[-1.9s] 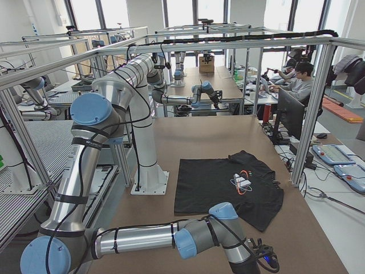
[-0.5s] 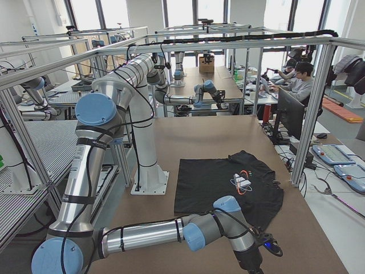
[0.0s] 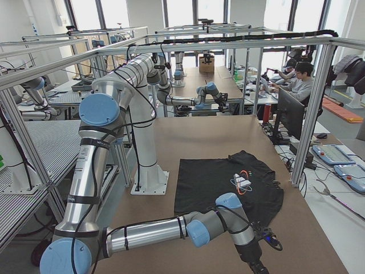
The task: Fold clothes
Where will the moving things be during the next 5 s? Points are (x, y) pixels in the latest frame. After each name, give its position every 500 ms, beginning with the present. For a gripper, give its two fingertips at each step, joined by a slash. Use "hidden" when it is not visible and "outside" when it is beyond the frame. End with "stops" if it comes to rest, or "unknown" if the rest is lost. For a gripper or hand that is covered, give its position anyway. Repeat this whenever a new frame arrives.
left gripper: (222, 112)/(224, 112) (229, 126)/(232, 126) (234, 136)/(236, 136) (237, 144)/(239, 144) (240, 153)/(243, 153) (241, 153)/(244, 153) (242, 152)/(245, 152) (242, 151)/(245, 151) (243, 150)/(245, 150) (245, 151)/(247, 151) (247, 154)/(249, 153)
right gripper: outside (269, 263)/(273, 261) (266, 257)/(270, 255) (263, 249)/(267, 248) (260, 242)/(264, 240) (259, 241)/(263, 240) (259, 241)/(263, 240) (258, 241)/(262, 240) stops

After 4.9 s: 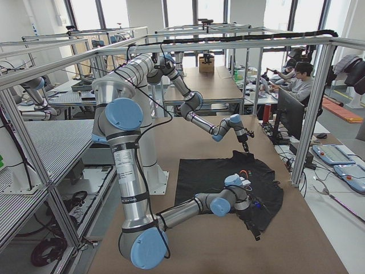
left gripper: (247, 152)/(249, 152) (247, 158)/(249, 157) (248, 163)/(250, 162) (248, 166)/(250, 166) stops
right gripper: (256, 241)/(260, 239) (256, 241)/(259, 239) (255, 240)/(259, 239) (255, 240)/(258, 239) (255, 239)/(258, 237) (254, 237)/(258, 236) (258, 235)/(262, 234) (262, 232)/(266, 231) (264, 231)/(268, 230) (264, 232)/(267, 231) (264, 222)/(266, 221)

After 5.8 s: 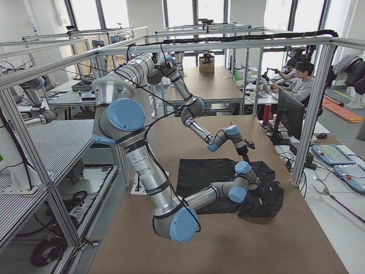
left gripper: (249, 167)/(250, 167) (249, 164)/(251, 163) (249, 160)/(251, 160) (249, 158)/(251, 157) (243, 156)/(245, 155) (228, 154)/(231, 153) (214, 153)/(217, 153) (201, 155)/(203, 155) (187, 157)/(190, 157) (179, 159)/(182, 159) (178, 160)/(181, 160)
right gripper: (263, 205)/(266, 204) (258, 195)/(260, 194) (253, 184)/(255, 184) (251, 182)/(253, 181) (243, 185)/(246, 184) (225, 191)/(229, 190) (209, 197)/(213, 196) (196, 203)/(200, 202) (183, 209)/(187, 208) (176, 212)/(180, 212) (176, 212)/(180, 212)

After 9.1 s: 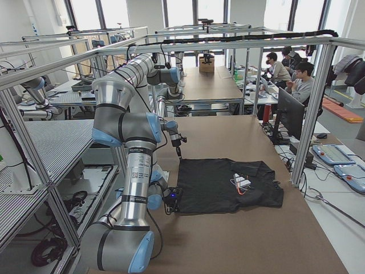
black printed T-shirt: (228, 186) (231, 185) (234, 184) (239, 183) (227, 181) (213, 180) (205, 182) (210, 182) (215, 182) (218, 183) (220, 185)
left gripper: (180, 159)/(181, 159) (189, 154)/(191, 154) (199, 149)/(201, 148) (210, 136)/(212, 135) (193, 133)/(195, 133) (176, 132)/(178, 133) (178, 133)/(180, 133) (194, 133)/(196, 133) (211, 134)/(213, 133) (224, 138)/(226, 137) (232, 147)/(235, 147)
right gripper: (176, 212)/(178, 212) (184, 204)/(186, 203) (192, 195)/(194, 195) (202, 188)/(204, 188) (183, 184)/(185, 184) (165, 181)/(167, 181) (166, 182)/(168, 182) (182, 185)/(184, 184) (198, 187)/(200, 187) (212, 192)/(214, 191) (222, 198)/(225, 198)

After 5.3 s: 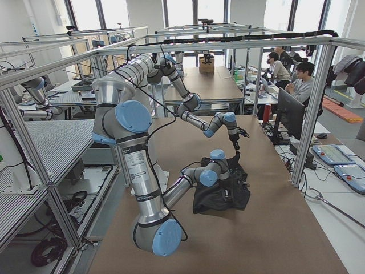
black printed T-shirt: (221, 186) (221, 186) (221, 186) (221, 186) (221, 186) (221, 186) (221, 186) (221, 186) (228, 183) (235, 179) (239, 178)
left gripper: (237, 152)/(239, 151) (235, 152)/(238, 152) (233, 153)/(236, 153) (223, 155)/(226, 155) (213, 157)/(216, 157) (203, 159)/(207, 159) (203, 158)/(206, 158) (205, 157)/(206, 157) (224, 156)/(226, 156) (244, 155)/(246, 154) (257, 155)/(260, 155)
right gripper: (228, 201)/(230, 201) (231, 204)/(234, 203) (234, 206)/(238, 205) (232, 206)/(236, 205) (230, 206)/(234, 205) stops

